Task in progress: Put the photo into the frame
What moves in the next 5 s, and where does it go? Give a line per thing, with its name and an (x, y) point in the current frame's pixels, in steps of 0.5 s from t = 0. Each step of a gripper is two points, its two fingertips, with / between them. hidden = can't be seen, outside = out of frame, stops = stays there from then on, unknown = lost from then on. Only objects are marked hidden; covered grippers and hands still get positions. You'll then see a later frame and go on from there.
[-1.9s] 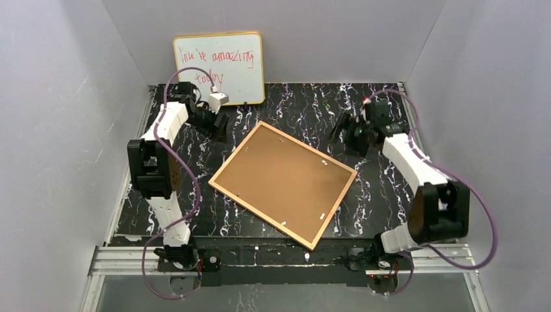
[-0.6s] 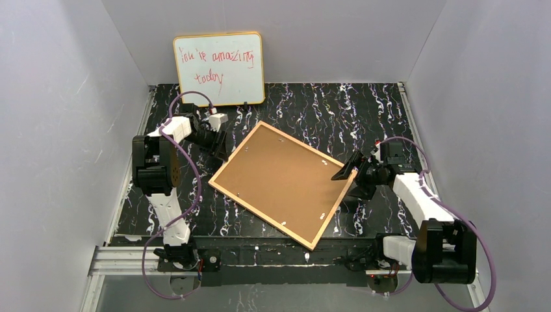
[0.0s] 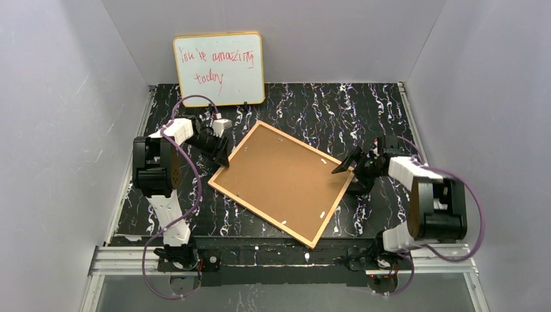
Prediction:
robot's left gripper: (222, 164)/(229, 167) (223, 182)/(229, 186) (224, 189)/(228, 192) (227, 172)/(230, 172) stops
robot's right gripper: (333, 172)/(347, 188) (333, 146)/(345, 161) (342, 125)/(355, 140) (271, 132)/(283, 139) (244, 149)/(256, 154) (235, 157)/(245, 162) (230, 159)/(241, 164) stops

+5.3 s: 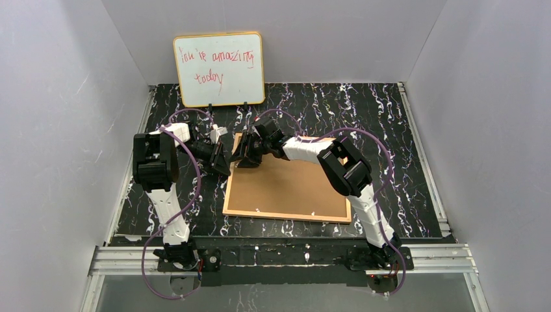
wooden picture frame with photo: (288, 175) (288, 175) (287, 174) (285, 169) (286, 164) (286, 163) (287, 163) (295, 161) (295, 161) (296, 162) (304, 169)
robot's left gripper: (229, 174)/(231, 174) (229, 175)/(230, 175) (228, 175)/(229, 175) (227, 176)/(228, 176) (227, 179)/(228, 179) (224, 181)/(225, 182) (231, 192)/(233, 192) (244, 187)/(247, 194) (226, 141)/(232, 144) (232, 149)/(237, 152) (236, 196)/(238, 198)
robot's right gripper: (230, 161)/(238, 166) (231, 160)/(238, 165) (231, 160)/(237, 165) (229, 160)/(234, 164) (228, 159)/(232, 163) (235, 149)/(242, 154) (326, 106)/(338, 120) (331, 124)/(344, 138) (334, 161)/(349, 177) (333, 174)/(347, 191) (345, 145)/(359, 162)

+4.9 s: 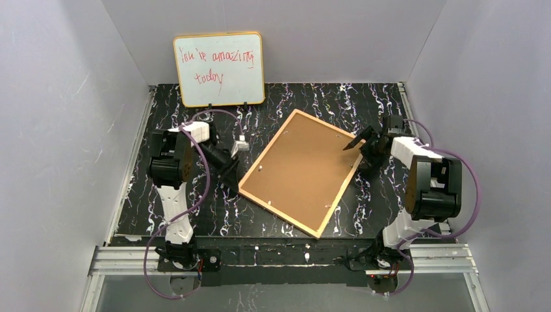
robot's left gripper: (237, 188)/(238, 191) (239, 177)/(243, 179) (246, 173)/(249, 174) (247, 176)/(249, 177) stops
robot's right gripper: (345, 150)/(358, 167) (330, 134)/(344, 148) (268, 165)/(281, 173) (254, 167)/(264, 174) (252, 165)/(262, 172) (250, 165)/(259, 171) (250, 165)/(258, 171) (254, 162)/(263, 169) (256, 165)/(266, 172) (251, 166)/(259, 171) (253, 167)/(259, 170)

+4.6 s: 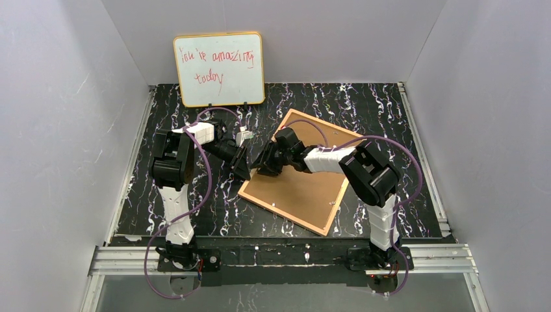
wooden picture frame with photo: (305, 168) (305, 168) (305, 168) (305, 168) (305, 169) (305, 169) (306, 166) (309, 160) (313, 154) stops
robot's left gripper: (248, 179)/(250, 179) (248, 179)/(250, 179) (248, 181)/(250, 181) (249, 158)/(254, 160) (262, 151)/(265, 152) (263, 155)/(265, 155) (264, 155)/(266, 156) (265, 157)/(267, 158) (266, 161)/(268, 162) (265, 168)/(266, 169) (259, 155)/(265, 159)
robot's right gripper: (252, 166)/(259, 171) (254, 167)/(259, 170) (252, 163)/(260, 167) (286, 132)/(294, 140) (283, 137)/(291, 143) (279, 131)/(284, 136) (277, 130)/(281, 135) (274, 128)/(278, 133) (271, 126)/(275, 132) (313, 110)/(320, 118) (316, 116)/(322, 122)

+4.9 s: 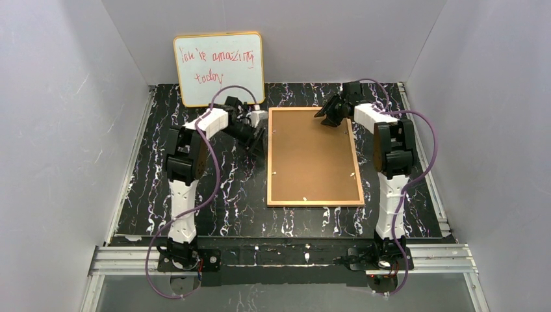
wooden picture frame with photo: (313, 154) (313, 154) (313, 154) (313, 154) (313, 154) (313, 154) (313, 153) (313, 153) (313, 153) (312, 153) (292, 151)
robot's left gripper: (259, 155)/(265, 158) (264, 148)/(270, 149) (268, 148)/(271, 149) (268, 148)/(271, 150) (267, 149)/(270, 152) (267, 149)/(269, 152) (254, 147)/(261, 154) (192, 133)/(209, 140) (179, 157)/(199, 162) (177, 163)/(198, 166) (183, 163)/(202, 165)
robot's right gripper: (316, 116)/(322, 122) (317, 116)/(322, 122) (318, 113)/(323, 118) (318, 109)/(322, 114) (317, 108)/(321, 113) (315, 107)/(319, 112) (312, 100)/(324, 110) (252, 142)/(269, 140) (266, 152)/(277, 149) (270, 156)/(273, 156) (260, 151)/(263, 151)

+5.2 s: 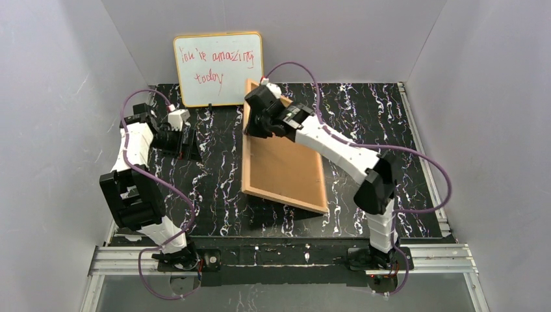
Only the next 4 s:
wooden picture frame with photo: (282, 150) (273, 144) (265, 138) (281, 136) (293, 148) (291, 161) (288, 168) stops
robot's left gripper: (183, 157)/(202, 160) (181, 125)/(199, 127) (233, 106)/(251, 115) (248, 105)/(266, 117) (234, 125)/(252, 139) (203, 151)/(220, 161) (201, 160)/(219, 170) (192, 155)/(213, 161) (195, 157)/(217, 158)
robot's right gripper: (246, 133)/(250, 134) (226, 119)/(229, 121) (265, 104)/(271, 114) (279, 98)/(291, 111) (309, 121)/(319, 126) (322, 165)/(328, 168) (321, 170)/(328, 173) (330, 165)/(350, 174) (371, 154)/(393, 162)

